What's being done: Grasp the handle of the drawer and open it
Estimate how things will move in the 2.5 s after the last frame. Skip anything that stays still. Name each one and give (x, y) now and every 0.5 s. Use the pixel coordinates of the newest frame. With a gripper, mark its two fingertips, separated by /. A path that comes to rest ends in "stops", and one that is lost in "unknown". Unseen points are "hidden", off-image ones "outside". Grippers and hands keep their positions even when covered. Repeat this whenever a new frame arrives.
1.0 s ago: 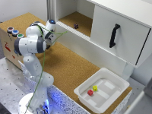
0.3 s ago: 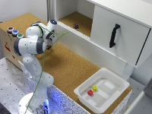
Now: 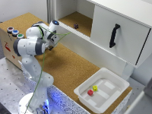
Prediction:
wooden drawer with black handle: (34, 41) (38, 43) (40, 45) (43, 47) (44, 47) (44, 48)
gripper: (49, 44)/(47, 43) (52, 46)/(51, 45) (55, 48)/(53, 46) (58, 50)/(57, 48) (63, 52)/(59, 48) (60, 46)/(55, 41)

